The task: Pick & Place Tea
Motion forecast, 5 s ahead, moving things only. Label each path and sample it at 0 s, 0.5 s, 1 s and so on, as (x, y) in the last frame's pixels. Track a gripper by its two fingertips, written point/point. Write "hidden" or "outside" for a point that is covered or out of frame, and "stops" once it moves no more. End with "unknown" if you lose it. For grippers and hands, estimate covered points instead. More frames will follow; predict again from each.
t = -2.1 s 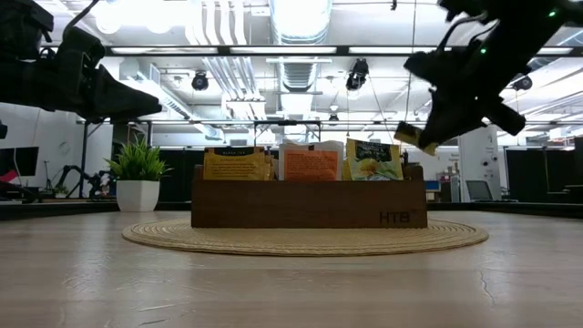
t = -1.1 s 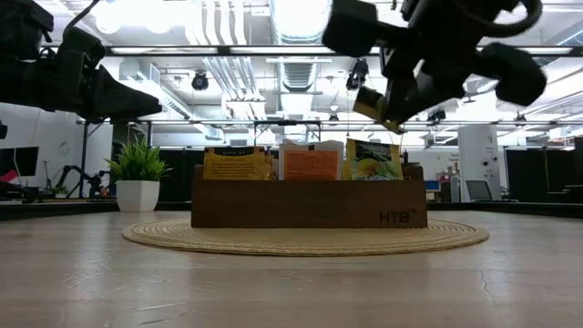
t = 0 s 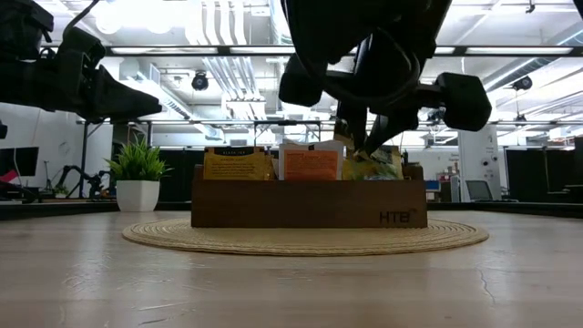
yellow lemon ginger tea bag: (356, 146) (362, 145) (368, 143) (373, 151) (370, 156) (377, 170) stops
orange and white tea bag: (311, 175) (310, 175) (310, 175) (309, 175) (305, 174) (307, 175) (305, 174) (305, 172) (307, 168) (308, 165) (309, 163)
round woven placemat: (305, 234) (305, 234) (305, 234) (305, 234) (306, 234) (308, 234) (308, 234) (309, 234) (312, 234) stops
robot's right gripper: (361, 148)/(365, 148) (353, 153)/(359, 155) (348, 151)/(374, 153) (357, 156)/(391, 158) (343, 155)/(376, 160) (354, 172)/(388, 176) (329, 137)/(362, 144) (350, 178)/(383, 181) (314, 128)/(345, 135) (314, 111)/(343, 118) (346, 141)/(375, 145)

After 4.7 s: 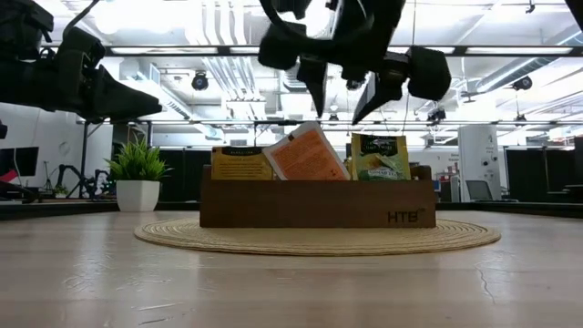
yellow lemon ginger tea bag: (380, 167) (380, 171) (383, 167) (382, 170) (382, 174) (379, 175) (369, 169) (372, 176) (368, 169) stops
orange and white tea bag: (309, 163) (309, 163) (309, 163) (309, 165) (309, 167) (305, 167) (292, 163) stops
wooden tea box: (318, 200) (318, 200) (318, 200) (318, 200) (318, 200) (314, 200) (300, 200) stops
round woven placemat: (317, 234) (317, 234) (317, 234) (317, 234) (317, 234) (313, 234) (296, 234) stops
robot's right gripper: (323, 114)/(352, 120) (346, 149)/(375, 153) (322, 108)/(349, 115) (348, 138)/(379, 142) (376, 153)/(381, 153) (381, 194)/(381, 194) (360, 150)/(361, 150) (379, 190)/(379, 190) (341, 128)/(342, 128) (330, 108)/(330, 108) (248, 116)/(248, 116)

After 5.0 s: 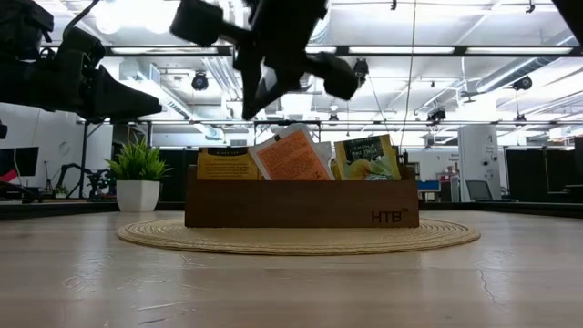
orange and white tea bag: (294, 165) (297, 169) (301, 173) stops
robot's right gripper: (248, 116)/(248, 116) (305, 142)/(305, 142) (306, 142)/(306, 142) (298, 141)/(299, 141) (299, 151)/(299, 151) (273, 78)/(273, 78) (272, 53)/(272, 53) (275, 54)/(275, 54) (194, 48)/(194, 48) (150, 32)/(150, 33) (264, 28)/(264, 28)

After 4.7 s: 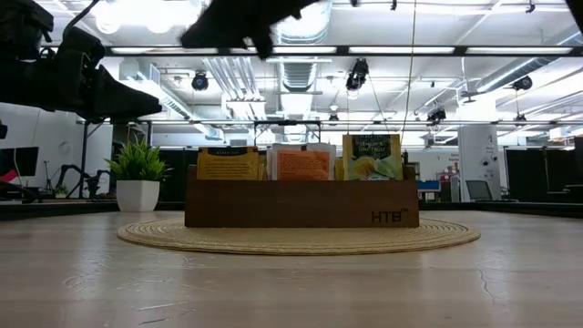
robot's right gripper: (179, 38)/(179, 38) (324, 21)/(324, 21) (425, 15)/(425, 15) (469, 17)/(469, 18) (466, 52)/(466, 52) (458, 75)/(458, 75) stops

